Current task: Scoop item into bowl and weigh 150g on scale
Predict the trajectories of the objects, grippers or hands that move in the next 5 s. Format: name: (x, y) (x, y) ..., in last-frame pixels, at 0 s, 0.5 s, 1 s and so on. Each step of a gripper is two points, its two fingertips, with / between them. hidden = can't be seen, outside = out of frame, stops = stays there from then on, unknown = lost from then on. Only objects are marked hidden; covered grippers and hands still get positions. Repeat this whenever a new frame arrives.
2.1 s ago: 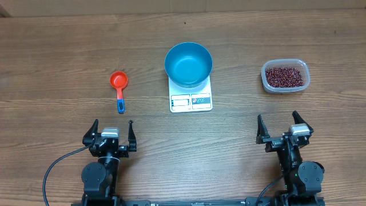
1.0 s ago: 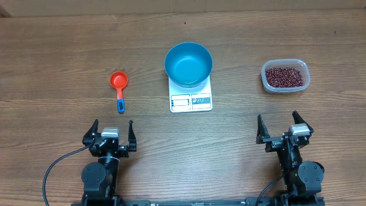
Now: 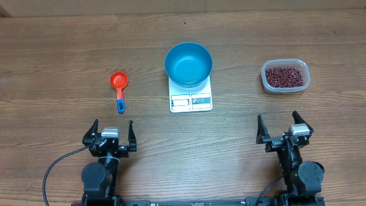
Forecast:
robot's left gripper: (99, 120)/(130, 122) (99, 120)/(130, 122) (99, 120)/(130, 122) (99, 120)/(130, 122) (99, 120)/(130, 122) (99, 120)/(130, 122) (95, 110)/(129, 114) (103, 61)/(137, 70) (122, 56)/(150, 63) (87, 47)/(113, 45) (101, 77)/(119, 73)

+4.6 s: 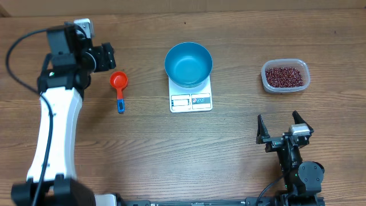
red measuring scoop with blue handle: (120, 89) (120, 89) (120, 89) (122, 74) (148, 48) (175, 39) (194, 43) (213, 48) (217, 52) (220, 55) (225, 61)
robot's left gripper: (89, 53)/(112, 50) (100, 77)/(118, 73) (108, 80)/(116, 78) (114, 80)/(114, 80) (132, 34)/(132, 34) (167, 30)/(167, 30) (190, 36)/(190, 35) (201, 52)/(201, 51) (210, 61)/(210, 61) stops
robot's right gripper: (260, 116)/(292, 112) (260, 116)/(292, 112) (260, 116)/(292, 112) (260, 116)/(292, 112) (260, 116)/(292, 111) (247, 122)/(272, 110) (240, 86)/(260, 75) (230, 70)/(240, 67) (231, 65)/(238, 65) (228, 64)/(233, 65) (225, 65)/(228, 66)

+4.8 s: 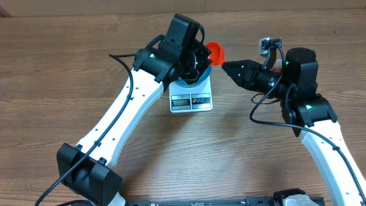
red measuring scoop with blue handle: (222, 57) (229, 67) (237, 77) (263, 75) (300, 63) (307, 64) stops
robot's left gripper: (208, 61)/(209, 61) (205, 65)/(211, 56) (181, 42)/(201, 35) (185, 30)/(204, 35) (215, 76)/(215, 76) (206, 111)/(206, 111) (200, 103)/(200, 103) (197, 101)/(197, 101) (197, 99)/(197, 100) (195, 100)/(195, 100) (194, 99)/(194, 99)
robot's right gripper: (224, 66)/(229, 67) (226, 65)/(226, 65) (236, 76)/(236, 76) (258, 77)/(258, 77) (308, 70)/(308, 70) stops

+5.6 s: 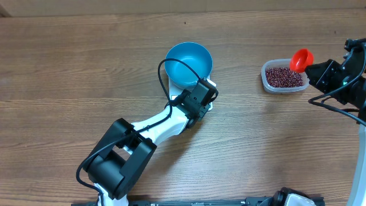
robot's left gripper: (195, 99)/(195, 99) (195, 95)/(196, 96) (179, 71)/(208, 89) (168, 85)/(196, 104) (152, 76)/(179, 95) (153, 86)/(176, 109) (143, 82)/(166, 105) (143, 78)/(167, 101) (143, 77)/(167, 98) stops

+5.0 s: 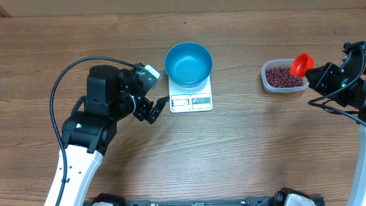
red measuring scoop with blue handle: (307, 68) (308, 69) (306, 70) (302, 69) (299, 72) (292, 77) (290, 76) (295, 72) (291, 67) (252, 65) (206, 64)
robot's right gripper: (307, 74)/(307, 74) (306, 83)/(306, 83) (318, 55)/(318, 55) (300, 69)/(300, 69) (297, 74)/(297, 74) (285, 79)/(285, 79) (291, 80)/(291, 80) (304, 76)/(304, 76) (298, 71)/(298, 71) (251, 66)/(251, 66) (209, 64)/(209, 64)

